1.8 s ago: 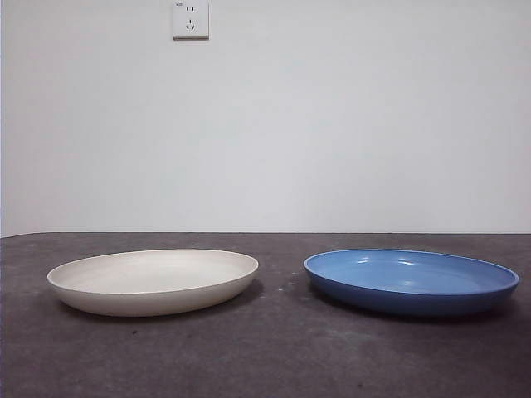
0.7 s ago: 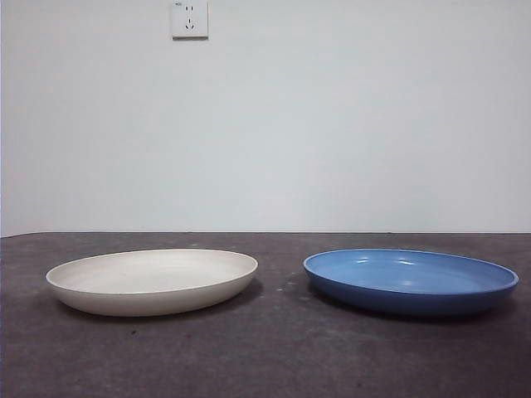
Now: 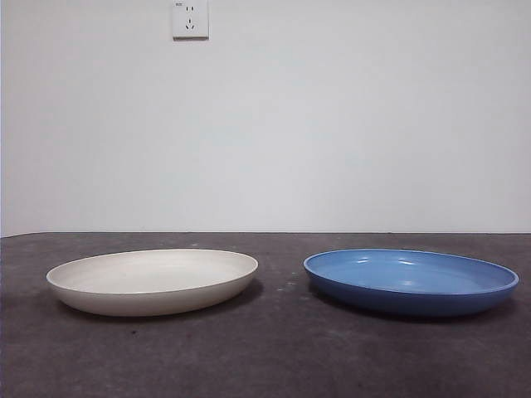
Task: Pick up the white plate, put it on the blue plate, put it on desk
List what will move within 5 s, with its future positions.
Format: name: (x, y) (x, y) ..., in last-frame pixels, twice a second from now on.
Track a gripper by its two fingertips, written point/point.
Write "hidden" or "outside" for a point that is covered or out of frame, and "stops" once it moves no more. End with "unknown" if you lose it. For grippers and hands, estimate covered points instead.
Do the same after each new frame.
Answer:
white plate: (153, 282) (153, 282) (153, 282) (153, 282) (153, 282) (153, 282) (153, 282) (153, 282) (154, 282) (153, 267) (208, 148)
left gripper: outside outside outside outside outside (23, 175)/(92, 149) (42, 246)/(109, 229) (41, 283)/(107, 268) (66, 276)/(76, 276) (70, 243)/(79, 244) (124, 141)/(132, 142)

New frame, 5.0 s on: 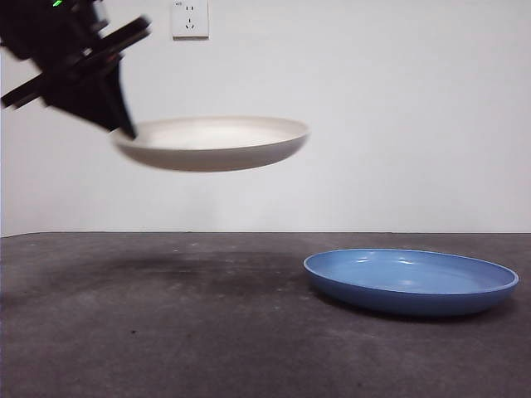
white plate: (211, 143) (313, 132) (386, 217) (400, 246) (411, 268) stops
left gripper: (126, 137)/(134, 138) (223, 134)/(230, 134) (287, 205)/(296, 206) (298, 229)/(322, 226) (302, 232)/(341, 225) (270, 132)/(315, 114) outside outside outside outside outside
right gripper: outside outside outside outside outside outside outside outside (523, 88)/(529, 106) (467, 220)/(529, 237) (470, 273)/(521, 287)

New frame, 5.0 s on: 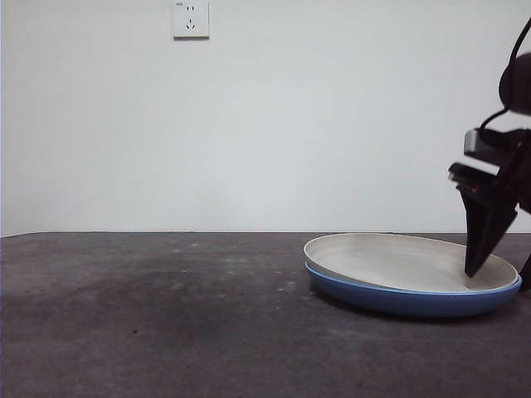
white plate: (411, 268) (404, 265) (395, 236) (360, 184) (285, 187) (251, 243) (250, 260) (251, 265) stops
blue plate: (412, 284) (406, 281) (398, 251) (363, 199) (286, 201) (253, 258) (251, 275) stops
right gripper: (470, 275)/(521, 289) (476, 271)/(502, 278) (475, 238)/(486, 240) (440, 183)/(451, 186) (368, 192)/(378, 193) (335, 250)/(346, 252) (333, 266)/(346, 271) (311, 224)/(357, 253) (339, 125)/(387, 157) (427, 52)/(469, 103) (490, 0)/(529, 64)

